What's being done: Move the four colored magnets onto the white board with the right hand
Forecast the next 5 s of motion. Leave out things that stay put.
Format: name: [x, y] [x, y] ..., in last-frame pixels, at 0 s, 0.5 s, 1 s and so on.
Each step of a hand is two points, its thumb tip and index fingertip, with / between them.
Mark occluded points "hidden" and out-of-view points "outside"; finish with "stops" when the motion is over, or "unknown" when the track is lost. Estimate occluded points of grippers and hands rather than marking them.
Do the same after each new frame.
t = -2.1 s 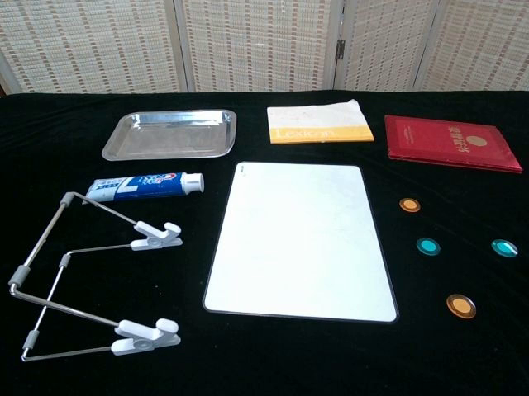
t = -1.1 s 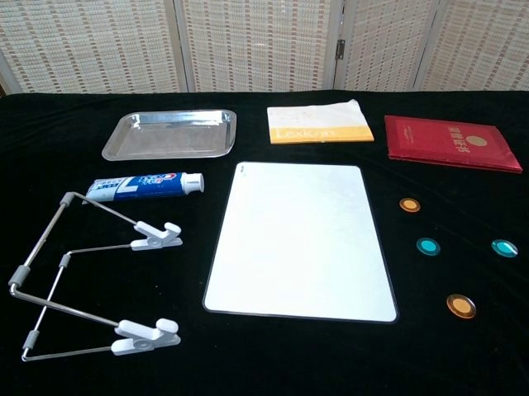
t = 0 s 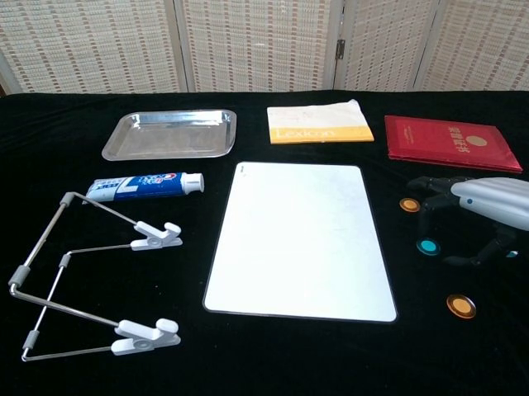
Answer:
teal round magnet: [428, 247] [428, 246] [425, 244] [403, 222] [324, 226] [289, 252] [285, 258] stops
five-fingered robot hand: [445, 261]/[423, 233] [434, 257]/[416, 237] [431, 254]/[414, 236] [408, 232]/[390, 215] [330, 237]/[312, 222] [298, 256]/[264, 226] [365, 225]/[325, 179] [488, 228]/[461, 195] [527, 253]/[501, 224] [521, 260]/[496, 237] [514, 258]/[494, 239]

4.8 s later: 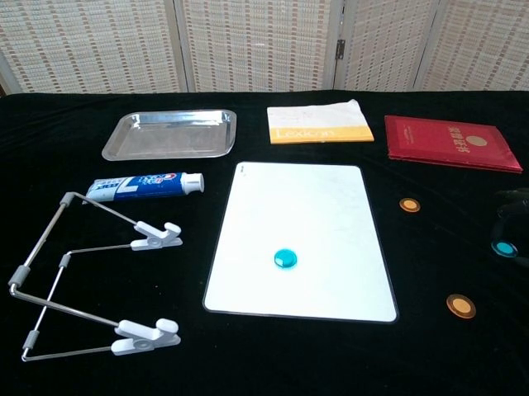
teal round magnet: [504, 248] [502, 243] [413, 241] [342, 247] [323, 254] [321, 262] stops
orange round magnet: [461, 306] [461, 306] [461, 306] [461, 306] [461, 306] [461, 306] [461, 306] [461, 306] [461, 306] [464, 309] [455, 285]
five-fingered robot hand: [516, 260]/[495, 240] [512, 255]/[493, 237] [421, 251]/[402, 234] [351, 257]/[332, 241] [333, 263]/[313, 247] [359, 252]/[321, 211] [451, 270]/[413, 238] [498, 316]/[458, 283] [490, 322]/[453, 293] [481, 323]/[451, 298] [468, 297]/[441, 274]

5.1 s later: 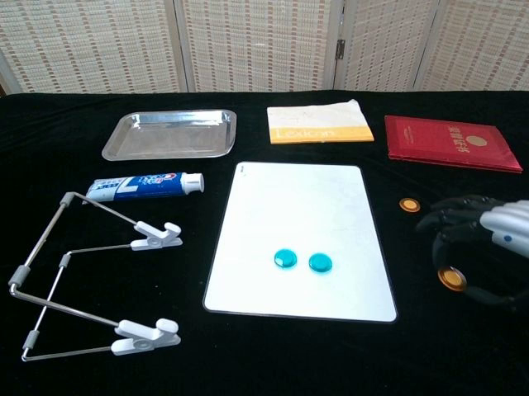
orange round magnet: [452, 279] [352, 219] [300, 204] [286, 208] [285, 211] stops
orange round magnet: [409, 205] [409, 205] [409, 205] [409, 205] [409, 205] [409, 205] [409, 205] [408, 203] [404, 196] [345, 192] [317, 204]
five-fingered robot hand: [465, 290]/[439, 267] [362, 229]/[342, 212] [310, 209]/[291, 193] [323, 203]/[304, 185] [391, 199]/[370, 179] [427, 207]/[407, 188] [423, 213]/[406, 196] [416, 212]/[401, 197] [411, 205]/[395, 190] [352, 201]/[336, 188] [324, 213]/[308, 200]

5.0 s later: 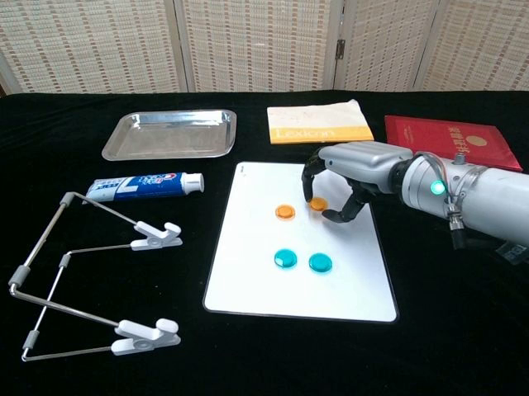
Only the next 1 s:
orange round magnet: [317, 204] [313, 215] [313, 215]
five-fingered robot hand: [324, 213]/[308, 200] [321, 215]/[296, 191] [388, 159]/[360, 116]

